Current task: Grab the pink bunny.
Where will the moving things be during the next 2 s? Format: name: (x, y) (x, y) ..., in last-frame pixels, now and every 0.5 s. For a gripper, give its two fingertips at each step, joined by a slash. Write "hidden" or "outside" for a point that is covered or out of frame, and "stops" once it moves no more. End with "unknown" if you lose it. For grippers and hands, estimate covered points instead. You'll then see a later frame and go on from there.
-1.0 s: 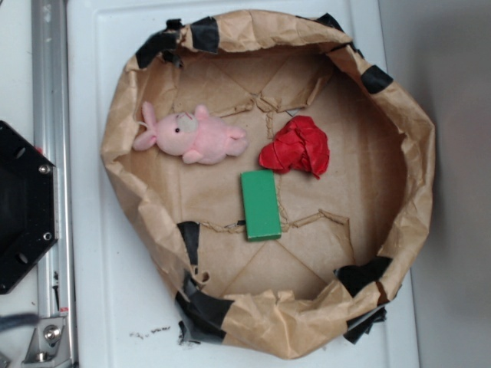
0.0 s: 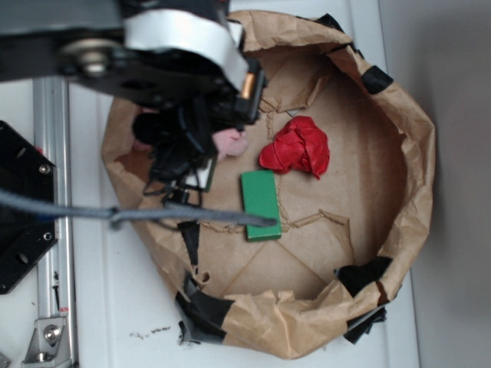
pink plush bunny: (195, 136) (194, 137) (203, 127) (220, 118) (245, 134)
black robot gripper: (192, 175)/(238, 103) (189, 168)/(228, 113) (204, 147)/(224, 118) (223, 141)/(243, 107) (252, 159)/(272, 118)

